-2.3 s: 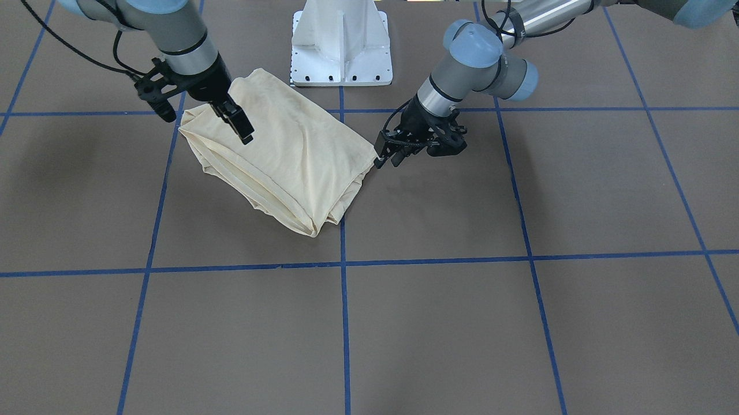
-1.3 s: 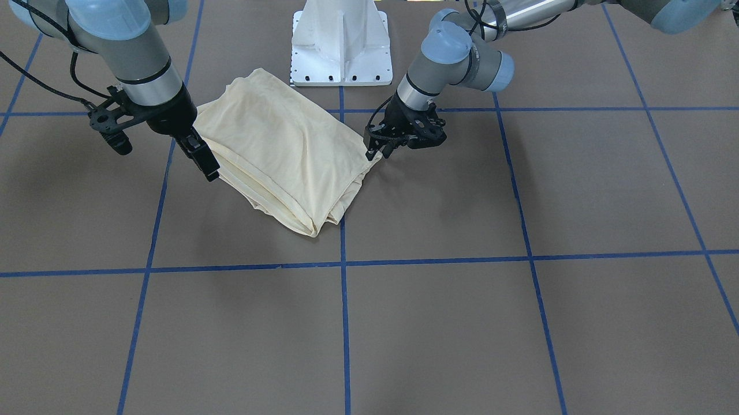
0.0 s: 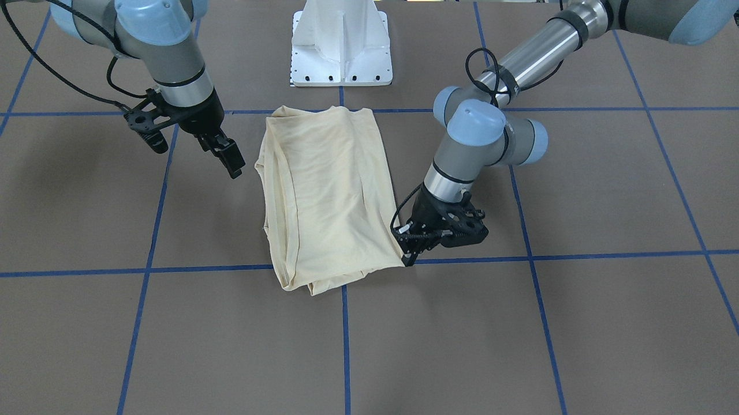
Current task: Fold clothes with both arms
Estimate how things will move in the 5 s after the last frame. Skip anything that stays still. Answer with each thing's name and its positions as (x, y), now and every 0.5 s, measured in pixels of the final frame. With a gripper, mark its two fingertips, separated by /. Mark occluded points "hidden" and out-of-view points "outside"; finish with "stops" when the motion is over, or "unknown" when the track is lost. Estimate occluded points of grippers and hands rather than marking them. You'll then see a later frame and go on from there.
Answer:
cream folded shirt: (329, 198) (339, 210) (349, 222) stops
robot's left gripper: (407, 264)/(406, 264) (435, 306)/(425, 307) (476, 284)/(451, 285) (477, 278)/(451, 279) (477, 278)/(452, 279) (479, 280)/(453, 281) (479, 281)/(453, 282) (478, 280)/(452, 281) (453, 239)/(437, 239) (429, 172)/(405, 173) (414, 137)/(390, 141)
robot's right gripper: (236, 176)/(211, 151) (287, 150)/(260, 129) (317, 145)/(301, 123) (318, 151)/(307, 130) (314, 147)/(302, 124) (312, 144)/(300, 122) (309, 143)/(301, 129) (306, 136)/(306, 135) (300, 132)/(299, 131) stops

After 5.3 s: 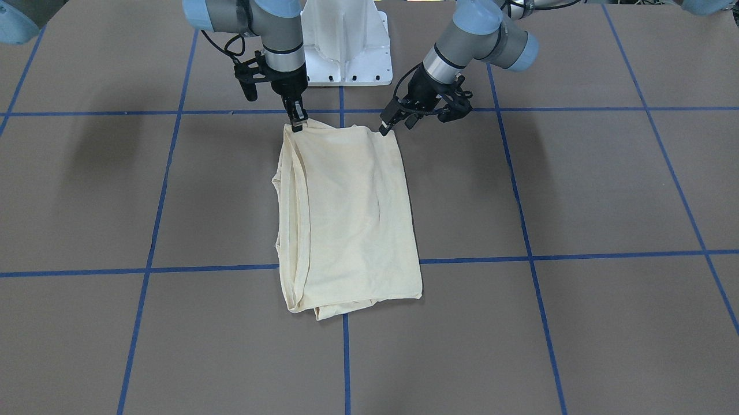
cream folded shirt: (348, 219) (347, 218) (346, 218) (346, 216) (345, 215) (344, 200) (343, 178) (345, 185) (347, 204) (349, 221) (349, 221)
robot's left gripper: (405, 129)/(381, 135) (395, 129)/(377, 134) (392, 131)/(379, 134) (390, 132)/(381, 134) (387, 130)/(387, 130) (395, 100)/(395, 100) (392, 77)/(392, 77) (403, 149)/(403, 150) (420, 221)/(419, 221) (423, 253)/(422, 254) (459, 278)/(449, 282)
robot's right gripper: (297, 131)/(297, 130) (297, 130)/(296, 130) (295, 130)/(294, 129) (295, 129)/(294, 128) (293, 129)/(292, 128) (286, 111)/(285, 110) (277, 89)/(277, 88) (288, 160)/(287, 159) (302, 230)/(301, 229) (297, 263)/(296, 261) (272, 309)/(252, 278)

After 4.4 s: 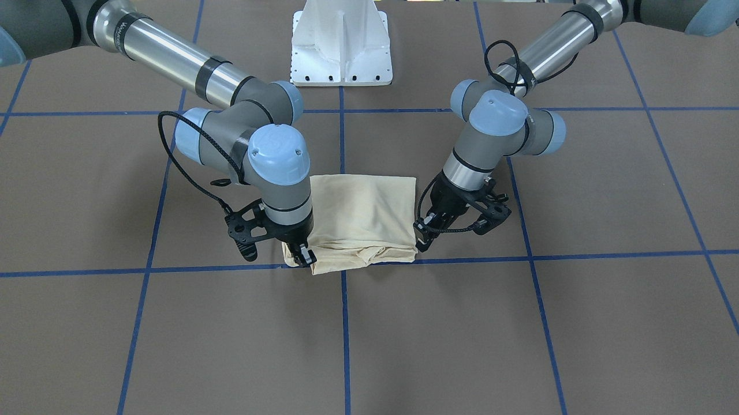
robot's left gripper: (421, 249)/(420, 250) (456, 276)/(446, 281) (511, 267)/(498, 268) (638, 245)/(622, 240) outside outside outside outside outside stops
robot's right gripper: (298, 259)/(297, 257) (277, 305)/(260, 277) (199, 313)/(168, 283) (65, 291)/(19, 278) outside outside outside outside outside outside outside

